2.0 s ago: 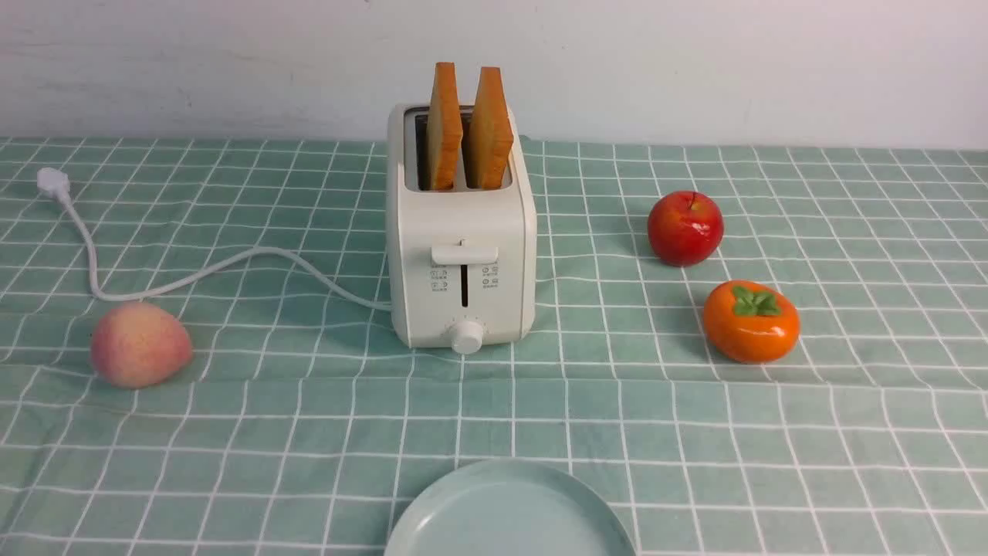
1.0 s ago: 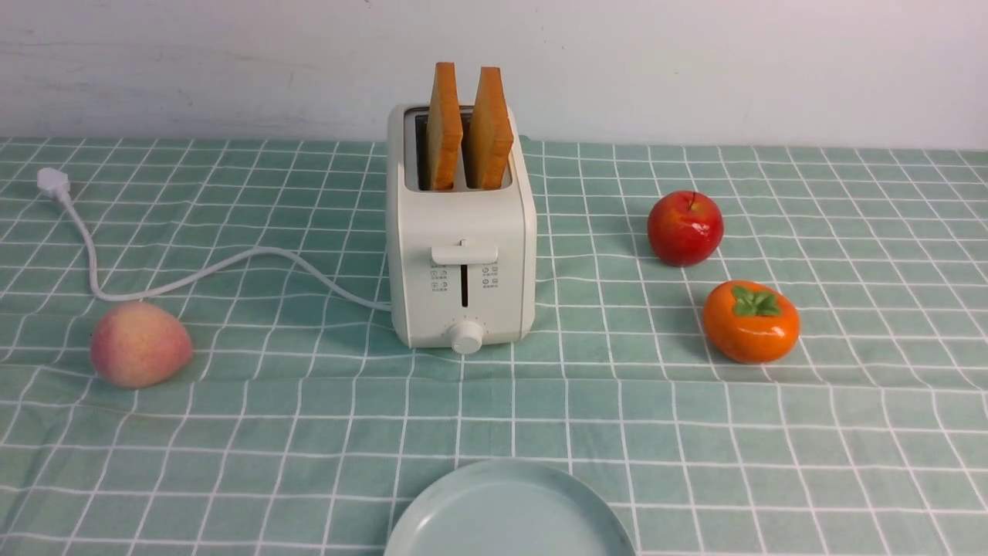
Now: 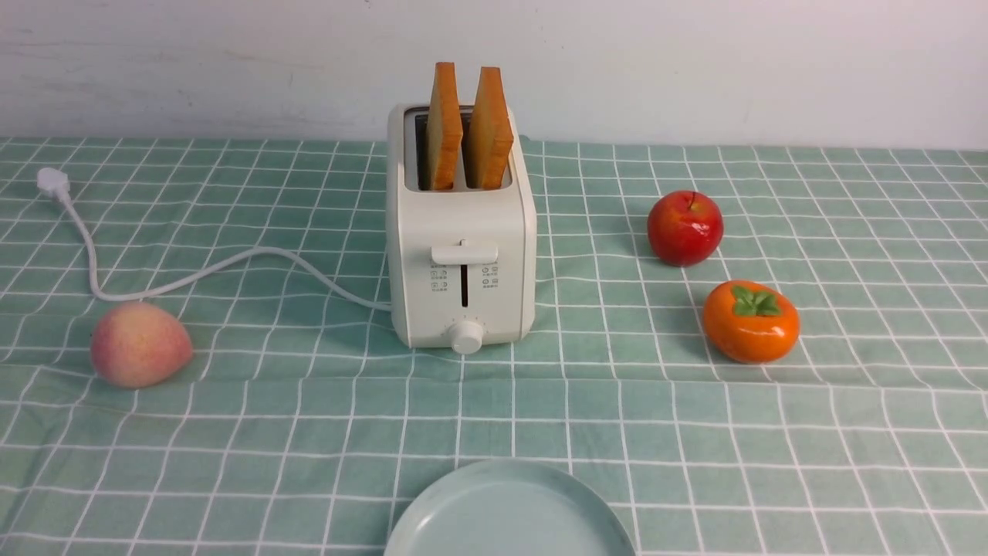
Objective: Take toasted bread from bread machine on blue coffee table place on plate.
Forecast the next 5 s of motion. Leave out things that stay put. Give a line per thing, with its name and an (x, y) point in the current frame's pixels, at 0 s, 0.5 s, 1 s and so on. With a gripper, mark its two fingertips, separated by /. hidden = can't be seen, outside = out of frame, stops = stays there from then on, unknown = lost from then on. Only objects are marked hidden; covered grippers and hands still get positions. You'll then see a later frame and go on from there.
robot's left gripper: outside outside outside outside outside outside outside outside (24, 375)/(55, 346) (113, 403)/(146, 384) (107, 407)/(141, 390)
robot's right gripper: outside outside outside outside outside outside outside outside (792, 230)/(823, 242) (515, 127)/(544, 138) (480, 124)/(519, 139)

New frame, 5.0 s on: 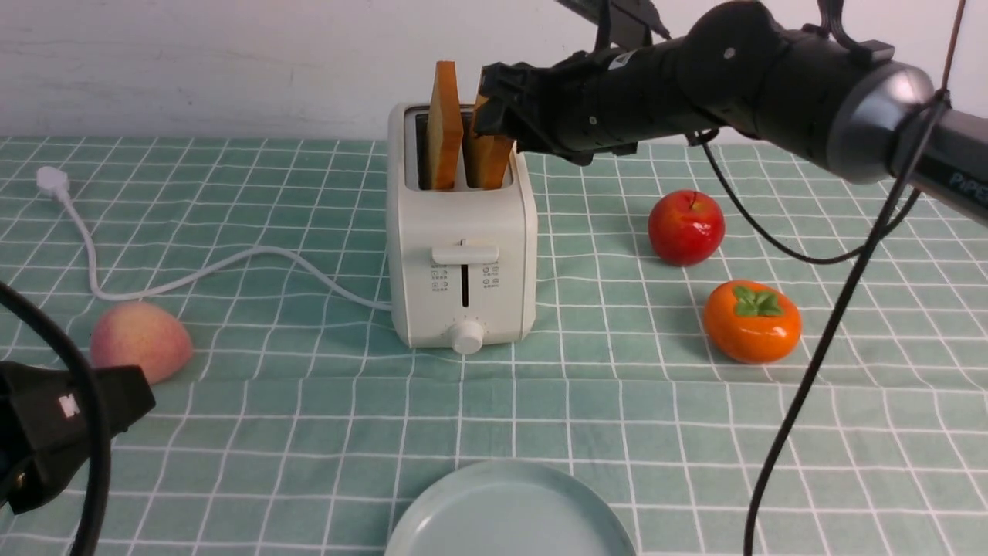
toasted bread slice: (489, 134) (491, 130) (486, 300) (480, 471) (498, 508) (523, 523) (539, 528) stops
toasted bread slice: (445, 131) (445, 131) (445, 131) (445, 131) (445, 131) (445, 131) (445, 131) (445, 131) (428, 118) (345, 49) (368, 179)
robot's left gripper: (107, 407)/(141, 390) (106, 407)/(141, 390) (105, 407)/(140, 390) (105, 407)/(140, 390) (105, 410)/(141, 393) (164, 407)/(202, 391) (359, 189)/(416, 181) (425, 90)/(483, 91) (425, 133)/(470, 133) (374, 16)/(389, 17) (375, 190)/(392, 191)
robot's right gripper: (480, 124)/(519, 139) (500, 127)/(512, 132) (681, 19)/(696, 20) (528, 433)/(540, 433) (531, 513)/(550, 514) (584, 372)/(650, 365) (724, 435)/(772, 409) (775, 470)/(823, 434) (774, 466)/(822, 431) (773, 461)/(822, 427) (754, 368)/(808, 340)

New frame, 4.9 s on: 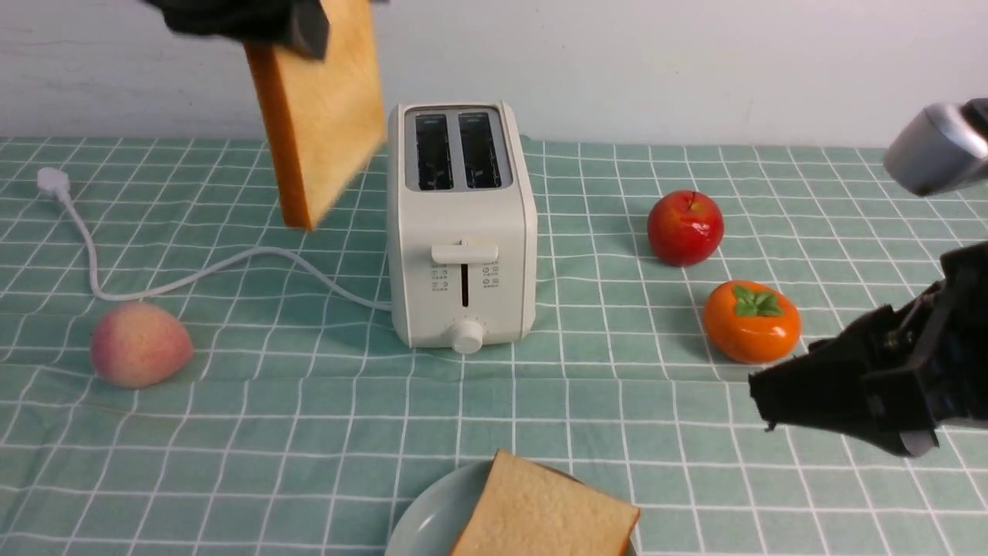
toasted bread slice: (318, 102) (567, 490) (553, 504) (533, 514) stops
robot's left gripper: (312, 69)/(331, 71) (541, 467)/(555, 462) (490, 492)/(555, 476) (333, 405)/(409, 396) (319, 518)/(319, 518) outside outside outside outside outside outside
robot's right gripper: (759, 395)/(811, 365) (730, 348)/(784, 326) (723, 393)/(774, 370) (827, 358)/(827, 358) (958, 474)/(958, 474) outside outside stops

